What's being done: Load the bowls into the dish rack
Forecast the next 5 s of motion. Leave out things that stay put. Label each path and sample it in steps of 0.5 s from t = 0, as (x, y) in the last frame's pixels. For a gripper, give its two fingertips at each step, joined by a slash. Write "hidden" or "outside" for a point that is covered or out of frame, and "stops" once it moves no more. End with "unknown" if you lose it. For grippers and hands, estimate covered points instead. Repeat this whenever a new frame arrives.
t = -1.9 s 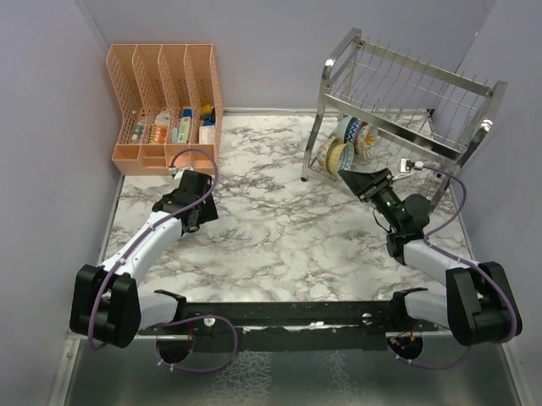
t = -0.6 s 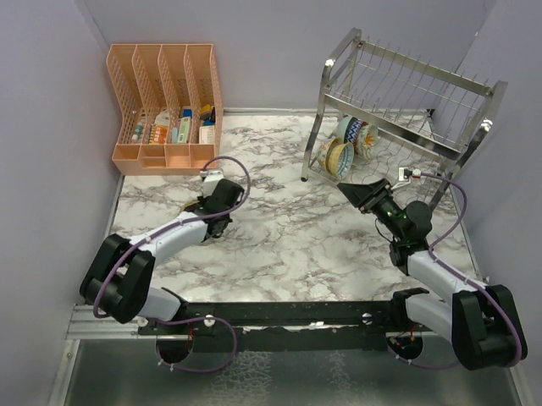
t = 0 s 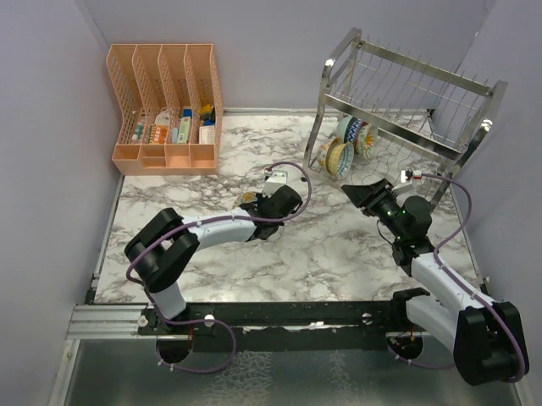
orange and blue floral bowl: (253, 209) (257, 210) (258, 211) (258, 211) (258, 211) hidden hidden (264, 208) hidden (301, 206) (319, 197)
robot's left gripper: (271, 214)/(272, 214) (270, 216)/(287, 217) (228, 200)/(250, 197) (176, 198)/(205, 188) (172, 210)/(202, 201) (168, 213)/(198, 203) (165, 214)/(195, 205) (165, 217)/(196, 208) (165, 217)/(195, 208) (165, 217)/(196, 207) (168, 211)/(198, 203)
robot's right gripper: (345, 186)/(349, 189) (345, 188)/(351, 193) (340, 176)/(351, 178) (278, 198)/(292, 192) (239, 223)/(255, 208) (240, 232)/(253, 218) (242, 232)/(252, 221) (249, 216)/(250, 215) (263, 213)/(264, 212) (291, 209)/(292, 209) (315, 193)/(316, 193)

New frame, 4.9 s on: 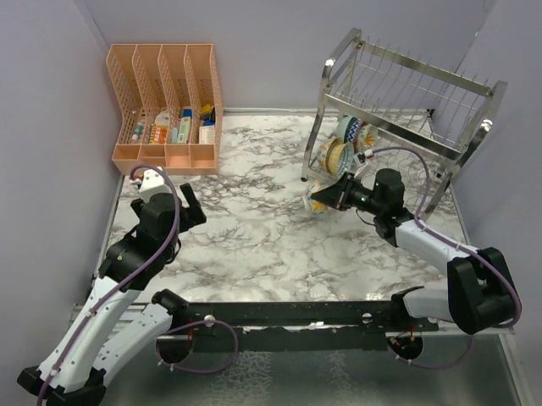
orange and blue floral bowl: (317, 199) (332, 184) (348, 172) (358, 170) (363, 170) (365, 170) (364, 169) (362, 168) (359, 167) stops
robot's left gripper: (167, 212)/(198, 203) (170, 209)/(201, 200) (171, 209)/(201, 201) (172, 209)/(202, 201) (172, 208)/(203, 200) (173, 207)/(204, 200) stops
robot's right gripper: (313, 195)/(313, 195) (338, 177)/(338, 177) (352, 166)/(353, 166) (359, 166)/(359, 166) (370, 158)/(370, 158) (370, 165)/(370, 165) (371, 161)/(371, 162) (372, 158)/(372, 159) (367, 158)/(366, 159) stops

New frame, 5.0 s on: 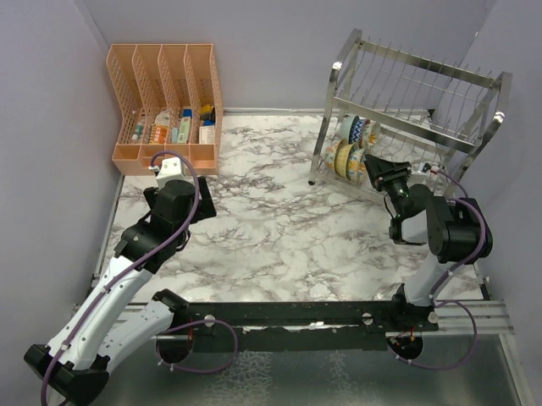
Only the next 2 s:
robot's left gripper: (175, 205)/(207, 198) (177, 205)/(210, 199) (191, 207)/(224, 203) (196, 210)/(228, 208) (200, 216)/(231, 215)
robot's right gripper: (367, 155)/(367, 160) (362, 156)/(361, 161) (338, 177)/(341, 179) (316, 215)/(322, 214) (291, 231)/(310, 220)

